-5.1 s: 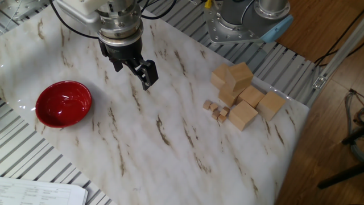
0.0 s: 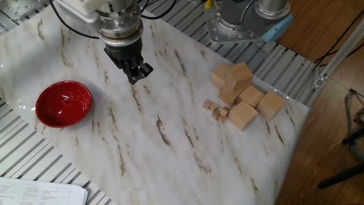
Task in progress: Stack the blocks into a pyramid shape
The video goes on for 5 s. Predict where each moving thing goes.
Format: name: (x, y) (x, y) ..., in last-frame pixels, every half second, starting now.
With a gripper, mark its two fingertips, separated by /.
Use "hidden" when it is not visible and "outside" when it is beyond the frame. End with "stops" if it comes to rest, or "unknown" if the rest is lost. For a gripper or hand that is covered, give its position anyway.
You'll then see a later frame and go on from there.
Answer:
gripper: (134, 80)/(134, 80) (134, 80)/(134, 80) (108, 100)/(108, 100) (100, 102)/(100, 102) (95, 96)/(95, 96) (98, 103)/(97, 103) (99, 104)/(99, 104) (98, 105)/(98, 105) (99, 108)/(99, 108) (104, 113)/(103, 113) (106, 117)/(106, 117)

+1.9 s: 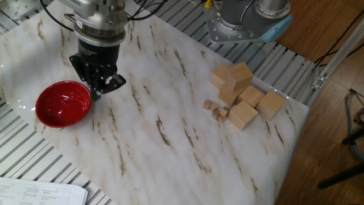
gripper: (96, 97)/(96, 97) (97, 102)/(97, 102) (98, 103)/(98, 103) (97, 103)/(97, 103) (99, 107)/(99, 107) (102, 111)/(102, 111) (105, 116)/(105, 116) (108, 121)/(107, 121) (112, 126)/(112, 126) (122, 126)/(122, 126) (129, 128)/(128, 128)

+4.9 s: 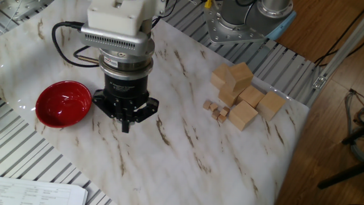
gripper: (127, 128)/(127, 128) (136, 128)/(136, 128) (141, 131)/(141, 131) (144, 126)/(144, 126) (143, 118)/(143, 118) (146, 119)/(145, 118) (146, 118)/(145, 118) (144, 118)/(144, 117) (141, 116)/(141, 116) (145, 121)/(145, 121) (148, 127)/(148, 127)

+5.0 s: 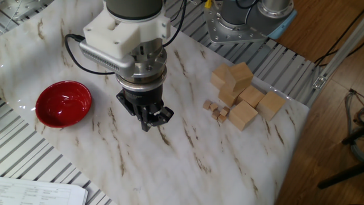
gripper: (148, 127)/(148, 127) (148, 126)/(148, 126) (146, 128)/(146, 128) (141, 134)/(141, 134) (140, 137)/(139, 136) (138, 139)/(137, 139) (138, 140)/(137, 140) (138, 141)/(138, 141) (138, 142)/(138, 142) (139, 144)/(139, 144) (140, 146)/(140, 146)

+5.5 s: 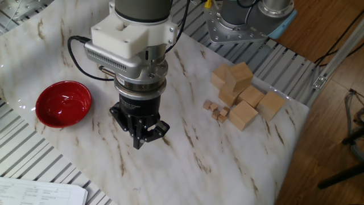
gripper: (140, 145)/(139, 145) (137, 143)/(136, 143) (133, 140)/(132, 140) (141, 125)/(140, 124) (145, 117)/(144, 117) (145, 110)/(145, 110) (146, 105)/(145, 105) (140, 98)/(139, 97) (133, 92)/(132, 92) (141, 91)/(141, 91) (154, 85)/(153, 85)

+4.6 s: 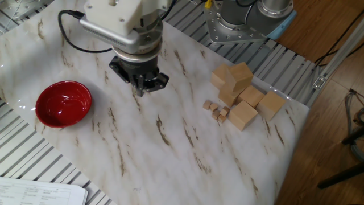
gripper: (142, 91)/(141, 91) (154, 85)/(154, 85) (167, 86)/(167, 86) (182, 81)/(182, 81) (194, 75)/(193, 75) (182, 73)/(181, 73) (173, 67)/(173, 67) (186, 68)/(186, 68) (186, 82)/(185, 82) (176, 88)/(176, 88) (175, 91)/(175, 91)

